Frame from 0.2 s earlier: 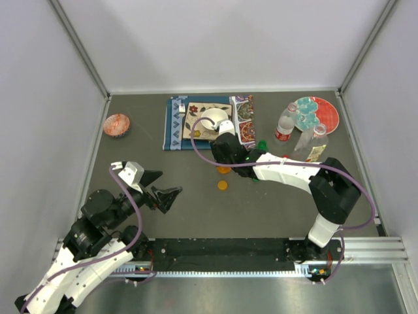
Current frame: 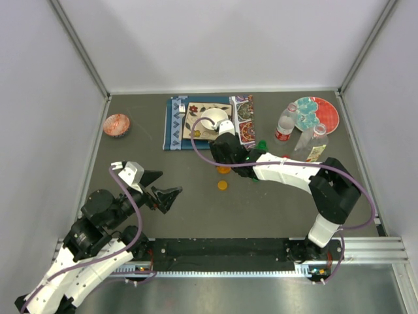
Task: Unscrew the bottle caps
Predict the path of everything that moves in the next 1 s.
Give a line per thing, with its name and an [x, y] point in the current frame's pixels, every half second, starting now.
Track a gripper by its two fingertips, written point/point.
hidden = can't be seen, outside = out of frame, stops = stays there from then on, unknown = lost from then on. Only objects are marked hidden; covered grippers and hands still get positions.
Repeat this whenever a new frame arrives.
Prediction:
robot's left gripper: [162, 172]/[181, 187] [162, 172]/[181, 187] [173, 170]/[194, 175]
robot's right gripper: [217, 156]/[230, 151] [215, 144]/[233, 138] [269, 135]/[292, 129]

